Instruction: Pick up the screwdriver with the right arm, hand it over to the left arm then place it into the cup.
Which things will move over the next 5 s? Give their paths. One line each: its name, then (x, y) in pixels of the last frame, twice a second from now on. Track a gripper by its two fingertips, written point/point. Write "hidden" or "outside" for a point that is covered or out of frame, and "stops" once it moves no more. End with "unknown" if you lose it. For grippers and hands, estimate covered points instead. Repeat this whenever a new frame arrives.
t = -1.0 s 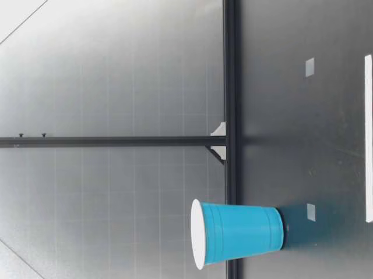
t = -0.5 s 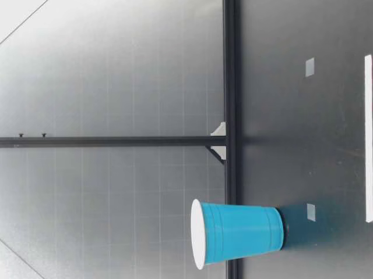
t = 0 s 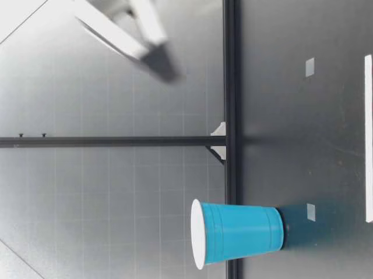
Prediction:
yellow-handled screwdriver: hidden hidden hidden hidden hidden (269, 170) (160, 200) (134, 225) (123, 236) (125, 239) (145, 250)
right gripper: (174, 81)/(177, 78) (328, 121)/(316, 116) outside outside outside (265, 179)/(261, 176) (149, 210)/(152, 205) (126, 235)/(130, 230) (116, 246)/(121, 239) (108, 238)/(116, 229) (73, 193)/(95, 181)
left gripper: outside outside outside outside outside outside outside (48, 253)/(69, 237) (60, 244)/(70, 237) (69, 242)/(74, 240) (102, 250)/(106, 249)

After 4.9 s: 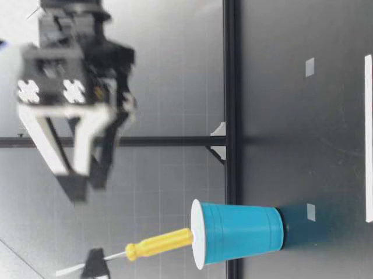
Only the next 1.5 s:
yellow-handled screwdriver: (140, 249) (166, 254) hidden hidden
right gripper: (79, 201)/(99, 188) (51, 160)/(77, 154) stops
left gripper: (95, 250)/(99, 249) (129, 250)/(132, 249) (145, 229)/(148, 228) (155, 216)/(157, 216)

